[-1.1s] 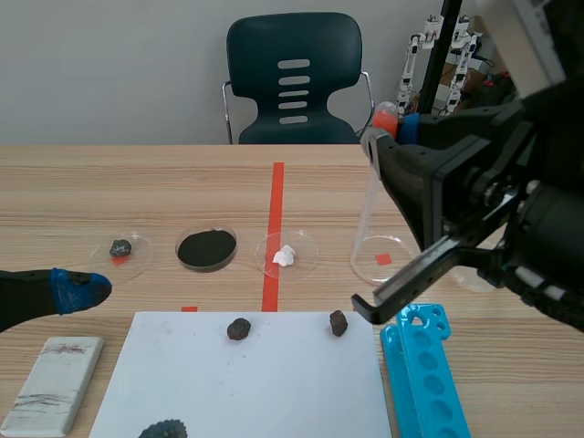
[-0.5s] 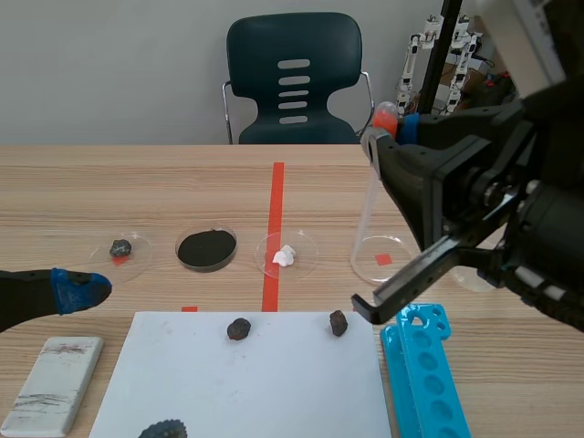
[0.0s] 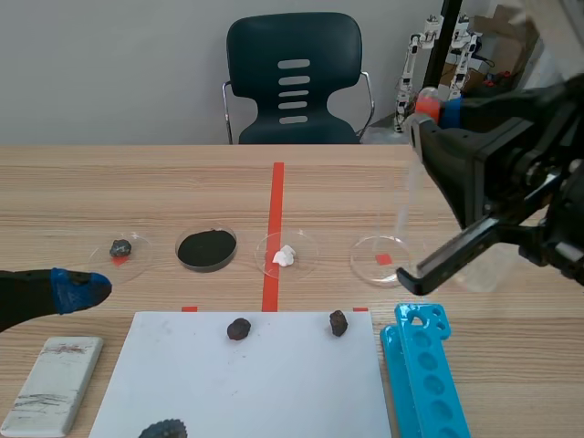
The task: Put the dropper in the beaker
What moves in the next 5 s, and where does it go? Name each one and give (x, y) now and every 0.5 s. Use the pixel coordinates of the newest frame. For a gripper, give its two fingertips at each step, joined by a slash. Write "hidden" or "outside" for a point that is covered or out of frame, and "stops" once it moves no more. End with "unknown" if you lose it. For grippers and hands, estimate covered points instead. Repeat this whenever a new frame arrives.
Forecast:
clear plastic dropper with red band: (416, 158) (544, 146) (574, 145) (553, 174) (520, 211) (508, 226) (509, 228) (506, 227) (497, 223) (502, 225) (501, 224)
robot's right gripper: (410, 128)/(413, 126) (550, 120)/(553, 119) outside (546, 139)/(548, 138) (523, 188)/(525, 188) (522, 198)/(524, 198) (499, 206)/(545, 191) (485, 211)/(558, 187) stops

